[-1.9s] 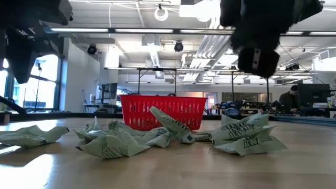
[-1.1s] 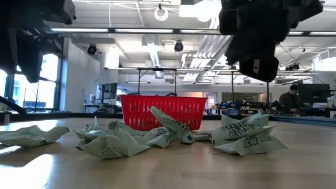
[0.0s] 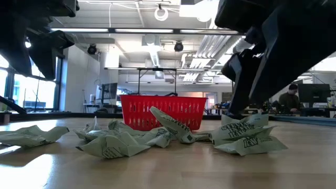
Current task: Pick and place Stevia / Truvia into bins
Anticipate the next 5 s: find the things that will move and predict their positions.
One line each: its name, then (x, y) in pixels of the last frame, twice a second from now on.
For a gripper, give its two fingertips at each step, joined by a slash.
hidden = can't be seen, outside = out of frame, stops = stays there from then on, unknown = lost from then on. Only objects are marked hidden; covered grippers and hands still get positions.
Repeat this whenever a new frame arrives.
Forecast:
pale green sweetener packet: (244, 125) (239, 124) (235, 124) (225, 104) (240, 130) (240, 130) (237, 125) (236, 118) hidden hidden hidden
pale green sweetener packet: (240, 133) (242, 134) (244, 134) (254, 141) (254, 134) stops
pale green sweetener packet: (251, 145) (256, 144) (260, 143) (257, 144) (261, 144) stops
robot's left gripper: (53, 80)/(29, 76) (53, 80)/(30, 76) (56, 79)/(33, 76) (56, 79)/(34, 76) (56, 79)/(34, 76) (58, 79)/(37, 76) (58, 79)/(38, 76) (58, 79)/(38, 76) (59, 79)/(39, 76) (63, 78)/(47, 75) (93, 99)/(112, 85)
robot's right gripper: (254, 103)/(235, 112) (246, 122)/(238, 124) (254, 140)/(248, 140) (230, 102)/(230, 102) (239, 107)/(233, 111) (221, 116)/(218, 122) (220, 130)/(219, 132) (222, 139)/(222, 138) (182, 65)/(182, 65) (154, 74)/(162, 83) (236, 96)/(239, 91)

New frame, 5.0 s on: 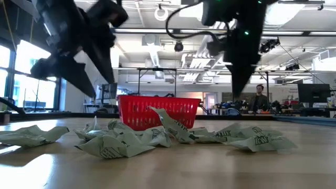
pale green sweetener packet: (92, 130) (80, 126) (68, 122) (138, 59) hidden hidden hidden hidden hidden hidden hidden
pale green sweetener packet: (256, 134) (256, 134) (256, 134) (256, 134) (256, 134) (256, 134) (261, 131) (221, 90) hidden hidden hidden
robot's left gripper: (93, 99)/(112, 85) (83, 134)/(109, 128) (69, 127)/(70, 127) (152, 86)/(153, 85) (78, 70)/(80, 58) (54, 64)/(45, 60) (50, 58)/(41, 58) (52, 59)/(45, 55) (55, 56)/(53, 46) (18, 93)/(33, 90) (18, 136)/(36, 141)
robot's right gripper: (236, 96)/(239, 91) (248, 104)/(251, 99) (241, 102)/(247, 99) (243, 103)/(248, 101) (239, 94)/(239, 100) (275, 76)/(234, 87) (274, 141)/(252, 139) (236, 88)/(235, 88) (171, 77)/(172, 80) (203, 79)/(201, 81) (220, 93)/(217, 93)

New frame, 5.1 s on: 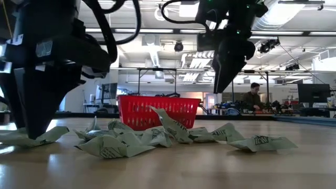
pale green sweetener packet: (23, 134) (50, 100) hidden hidden hidden hidden hidden hidden hidden hidden hidden
pale green sweetener packet: (262, 144) (262, 144) (262, 144) (262, 144) (262, 144) (256, 143) (262, 144) (278, 149) (294, 153) (209, 132) (164, 80)
pale green sweetener packet: (220, 134) (220, 134) (220, 134) (220, 134) (220, 134) (220, 134) (220, 134) (220, 134) (220, 134) (213, 134) (211, 133)
pale green sweetener packet: (171, 125) (171, 125) (171, 125) (171, 125) (171, 125) (171, 125) (171, 125) (171, 125) (171, 125) (169, 125) (164, 125)
robot's left gripper: (26, 140)/(38, 145) (57, 106)/(58, 107) (157, 88)/(161, 87) (106, 80)/(111, 73) (62, 68)/(55, 68) (52, 73)/(44, 73) (55, 73)/(48, 73) (55, 73)/(49, 73) (55, 73)/(48, 73) (55, 73)/(49, 73) (59, 73)/(53, 73)
robot's right gripper: (219, 93)/(216, 93) (216, 80)/(215, 80) (219, 83)/(219, 81) (264, 80)/(239, 92) (310, 118)/(249, 123) (284, 151)/(255, 145) (294, 148)/(285, 146) outside/(260, 141) (295, 174)/(242, 158) (224, 136)/(224, 136) (176, 83)/(176, 83)

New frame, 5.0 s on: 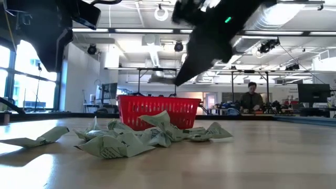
pale green sweetener packet: (36, 139) (36, 139) (36, 139) (36, 139) (42, 135) (86, 105) hidden hidden hidden hidden hidden
pale green sweetener packet: (211, 133) (211, 133) (211, 133) (211, 133) (211, 133) (211, 133) (211, 133) (211, 133) (211, 133) (210, 133) (188, 95)
robot's left gripper: (59, 73)/(53, 73) (43, 93)/(42, 88) (61, 88)/(77, 75) (26, 122)/(57, 109) (19, 152)/(42, 151) (70, 112)/(71, 113) (155, 92)/(158, 90) (125, 78)/(132, 70) (76, 55)/(80, 50) (69, 55)/(68, 53) (70, 55)/(70, 52)
robot's right gripper: (176, 83)/(176, 83) (169, 92)/(170, 93) (194, 77)/(191, 77) (216, 96)/(212, 92) (228, 109)/(223, 104) (228, 93)/(228, 90) (237, 85)/(241, 82) (232, 72)/(217, 78) (238, 112)/(212, 122) (221, 144)/(209, 141) (205, 101)/(205, 101)

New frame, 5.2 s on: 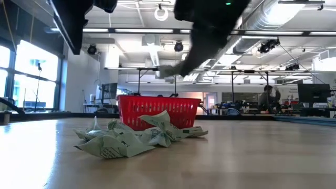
robot's left gripper: (77, 55)/(78, 50) (101, 72)/(109, 56) (104, 57)/(118, 44) (66, 41)/(82, 33) (64, 43)/(78, 37) (63, 44)/(77, 38) (65, 44)/(78, 37) (73, 41)/(84, 32) (88, 57)/(83, 43) (86, 65)/(81, 44) (98, 56)/(95, 35)
robot's right gripper: (185, 77)/(185, 77) (186, 86)/(187, 91) (177, 77)/(177, 78) (149, 100)/(149, 100) (147, 84)/(147, 84) (164, 109)/(164, 109) (156, 109)/(156, 109) (169, 90)/(169, 90) (205, 60)/(203, 67) (204, 111)/(198, 112) (198, 142)/(192, 138)

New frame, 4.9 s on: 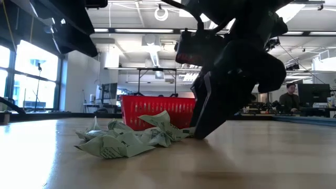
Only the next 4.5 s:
pale green sweetener packet: (190, 132) (197, 119) (183, 99) (167, 82) hidden hidden hidden hidden hidden hidden
pale green sweetener packet: (125, 129) (125, 129) (125, 129) (125, 129) (125, 129) (125, 129) (126, 130) (139, 103) (146, 88) hidden
robot's left gripper: (96, 56)/(92, 33) (97, 83)/(93, 65) (111, 84)/(93, 75) (108, 87)/(92, 77) (114, 90)/(83, 88) (131, 112)/(115, 112) (122, 126)/(106, 128) (112, 127)/(111, 127) (142, 86)/(141, 87) (132, 87)/(130, 87)
robot's right gripper: (197, 141)/(190, 137) (208, 137)/(207, 137) (223, 101)/(223, 101) (173, 88)/(174, 90) (196, 62)/(199, 78) (214, 62)/(218, 78) (213, 64)/(217, 78) (216, 69)/(221, 80) (218, 71)/(222, 81) (240, 69)/(239, 79)

